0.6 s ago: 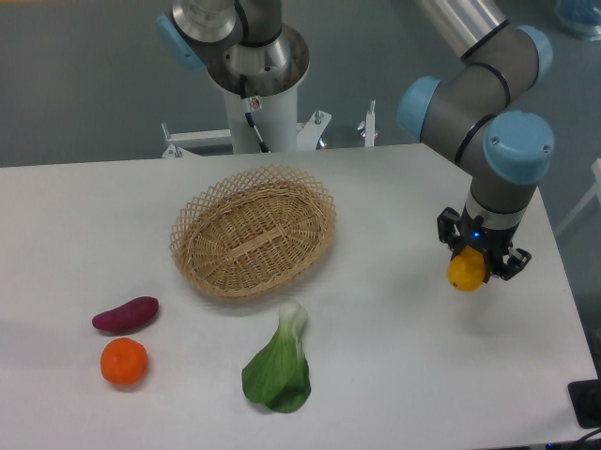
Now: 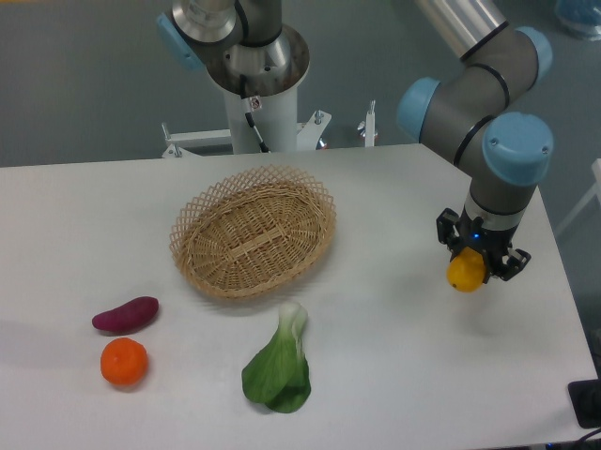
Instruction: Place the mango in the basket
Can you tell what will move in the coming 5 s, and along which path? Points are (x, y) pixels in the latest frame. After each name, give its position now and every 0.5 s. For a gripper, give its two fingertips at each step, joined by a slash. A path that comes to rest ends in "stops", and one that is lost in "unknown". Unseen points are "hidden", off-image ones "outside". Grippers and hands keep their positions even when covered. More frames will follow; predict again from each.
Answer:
yellow mango: (473, 264) (467, 264) (445, 260) (405, 250) (365, 240) (331, 239) (297, 238) (274, 240) (273, 245) stops
gripper: (483, 276)/(458, 261) (480, 277)/(454, 262) (460, 273)/(435, 259) (415, 265)/(393, 249) (372, 254)/(351, 237) (321, 253)/(303, 235) (278, 257)/(262, 238) (276, 253)/(257, 232) (279, 255)/(254, 226) (285, 262)/(254, 228) (350, 267)/(311, 238)

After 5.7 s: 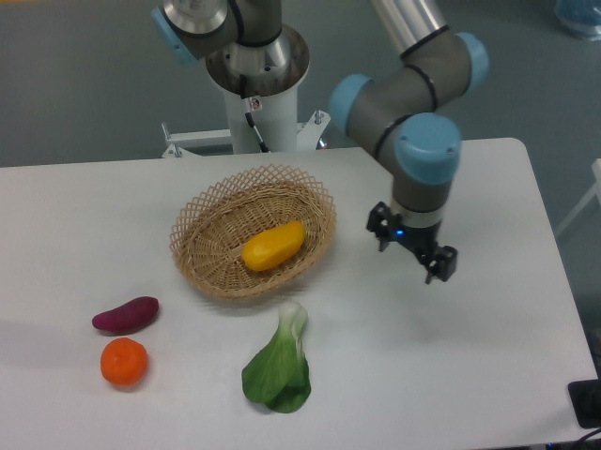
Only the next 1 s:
gripper: (428, 277)/(385, 248) (486, 279)/(441, 251) (506, 295)/(460, 265)

